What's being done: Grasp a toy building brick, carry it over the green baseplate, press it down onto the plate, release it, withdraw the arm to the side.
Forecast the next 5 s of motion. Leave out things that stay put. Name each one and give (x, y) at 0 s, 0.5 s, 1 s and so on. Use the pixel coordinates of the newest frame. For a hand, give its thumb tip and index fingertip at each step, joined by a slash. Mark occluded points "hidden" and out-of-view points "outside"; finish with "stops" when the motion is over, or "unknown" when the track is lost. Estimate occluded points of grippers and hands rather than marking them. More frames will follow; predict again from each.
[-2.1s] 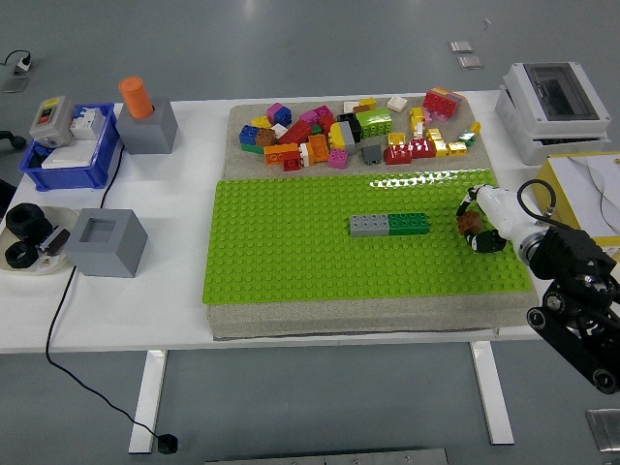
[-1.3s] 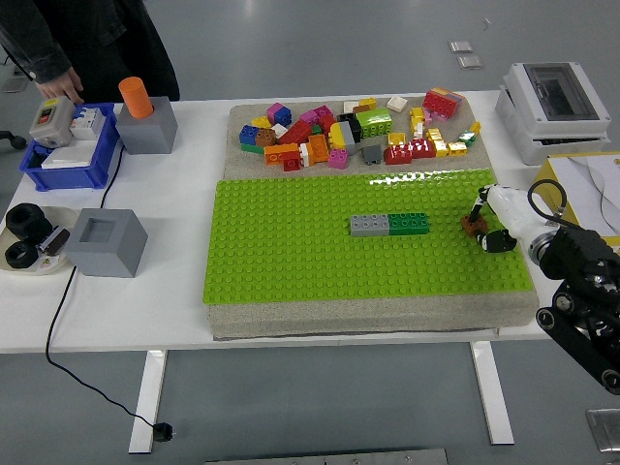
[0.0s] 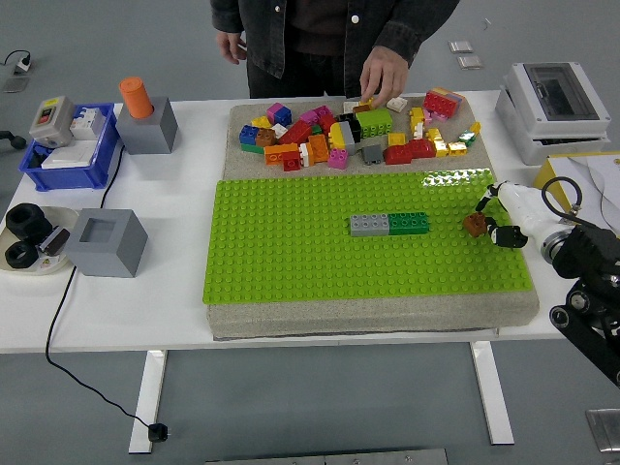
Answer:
brown toy brick: (476, 225) (476, 225) (476, 225) (478, 225) (478, 226) (471, 218) (452, 219) (442, 221) stops
brown toy brick: (362, 112) (365, 109) (372, 107) (325, 35) (329, 24) (436, 67) (506, 157) hidden hidden hidden hidden
lime green toy brick: (374, 123) (376, 121) (377, 118) (310, 33) (304, 26) (293, 43) (291, 39) (301, 35) (342, 76) (374, 115) (369, 115)
white and black robot hand: (488, 221)/(478, 210) (487, 220)/(473, 196) (493, 228)/(478, 192) (483, 235)/(468, 203) (481, 238)/(468, 214) (474, 230)/(463, 208) (454, 231)/(444, 208) (444, 233)/(434, 210) stops
human hand on the left: (243, 57)/(238, 63) (266, 52)/(263, 59) (289, 52)/(287, 67) (314, 28)/(312, 54) (305, 26)/(308, 46) (295, 48)/(295, 63) (291, 46)/(290, 59) (301, 41)/(297, 55) (341, 68)/(337, 83) (297, 68)/(295, 83) (137, 35)/(140, 50)
human hand on the right: (363, 94)/(364, 102) (370, 105)/(382, 108) (361, 116)/(378, 129) (335, 26)/(321, 43) (331, 12)/(323, 36) (429, 59)/(432, 78) (500, 147)/(516, 161) (515, 181)/(530, 194) (487, 115)/(496, 124) (386, 41)/(389, 51) (280, 21)/(279, 37)

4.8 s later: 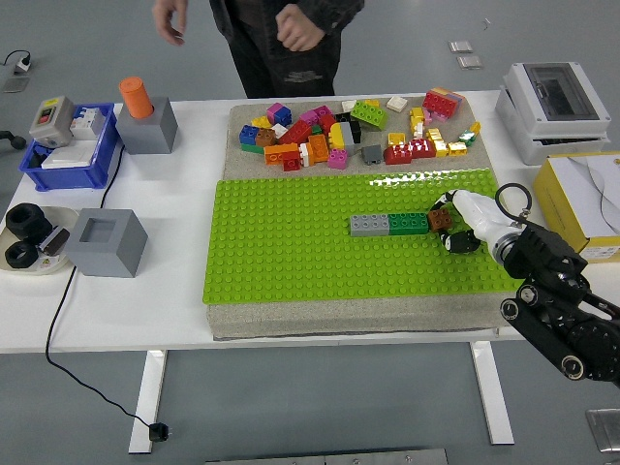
white and black robot hand: (442, 232)/(431, 209) (439, 230)/(431, 207) (439, 231)/(432, 208) (439, 232)/(433, 207) (438, 234)/(432, 199) (437, 231)/(431, 193) (433, 233)/(443, 199) (429, 236)/(443, 208) (426, 241)/(441, 216) (425, 241)/(441, 217) (460, 212)/(477, 186)
human hand on the left: (181, 31)/(182, 43) (70, 41)/(77, 62) outside outside outside outside outside outside outside outside outside

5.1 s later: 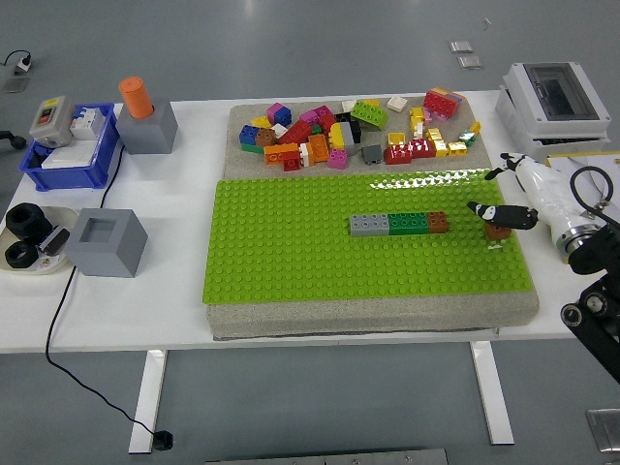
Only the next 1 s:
white and black robot hand: (469, 204)/(486, 178) (530, 221)/(523, 199) (526, 224)/(516, 194)

